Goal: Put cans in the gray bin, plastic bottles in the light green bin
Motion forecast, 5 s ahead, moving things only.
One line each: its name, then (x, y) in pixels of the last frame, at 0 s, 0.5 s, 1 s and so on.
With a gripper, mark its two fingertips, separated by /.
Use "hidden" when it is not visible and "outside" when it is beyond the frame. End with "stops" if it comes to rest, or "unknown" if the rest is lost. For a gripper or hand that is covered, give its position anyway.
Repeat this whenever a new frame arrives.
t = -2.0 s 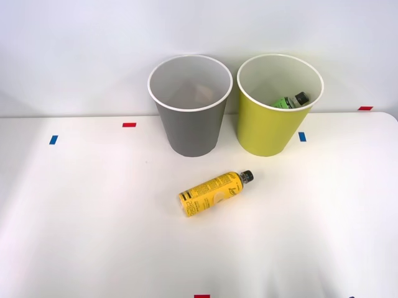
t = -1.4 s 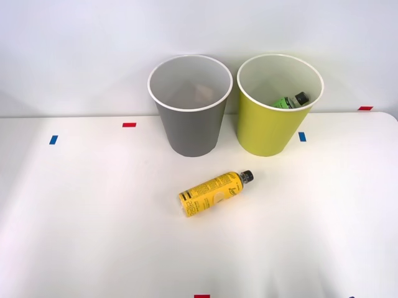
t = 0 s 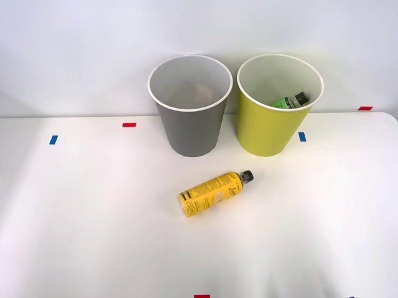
robot gripper with blue fingers: outside outside outside outside outside outside (295, 295)/(352, 294) (291, 274)/(342, 282) (283, 238)/(326, 261) (274, 205)/(307, 241) (255, 184)/(280, 225)

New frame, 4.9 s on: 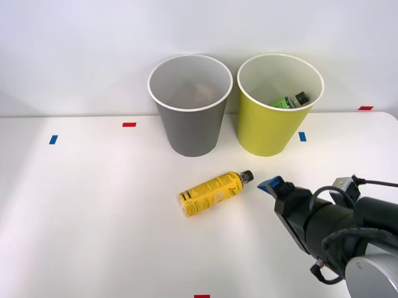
yellow-labeled plastic bottle: (216, 192) (216, 192) (216, 192) (216, 192) (216, 193) (222, 194) (235, 196) (246, 190) (259, 171) (272, 125) (285, 80)
robot gripper with blue fingers: (258, 186)/(284, 228) (236, 171)/(255, 210) (221, 172)/(238, 206) (215, 173)/(231, 206) (214, 176)/(226, 203) (220, 182)/(231, 200) (228, 184)/(245, 198) (236, 172)/(262, 179) (243, 156)/(275, 160) (258, 108)/(294, 114) (274, 60)/(313, 68)

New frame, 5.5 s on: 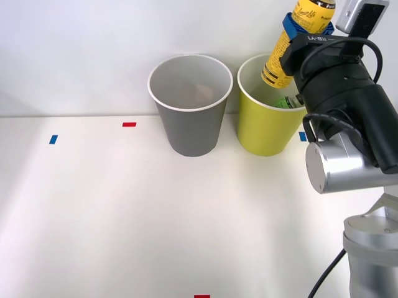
yellow-labeled plastic bottle: (298, 37) (289, 32) (283, 44) (281, 81) (280, 98) stops
robot gripper with blue fingers: (289, 15)/(331, 25) (278, 12)/(317, 18) (272, 17)/(311, 20) (270, 35)/(318, 34) (281, 67)/(335, 65) (298, 119)/(352, 118) (305, 163)/(359, 163) (304, 205)/(360, 203) (295, 235)/(353, 228) (294, 245)/(350, 238) (299, 257)/(357, 251)

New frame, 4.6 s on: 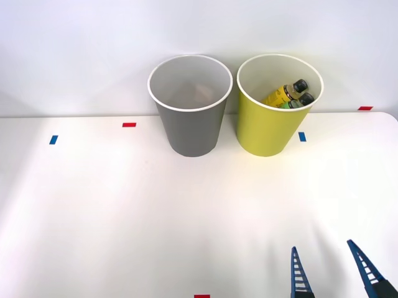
robot gripper with blue fingers: (294, 247)/(349, 240) (300, 260)/(358, 255) (304, 276)/(366, 273) (306, 280)/(368, 278) stops

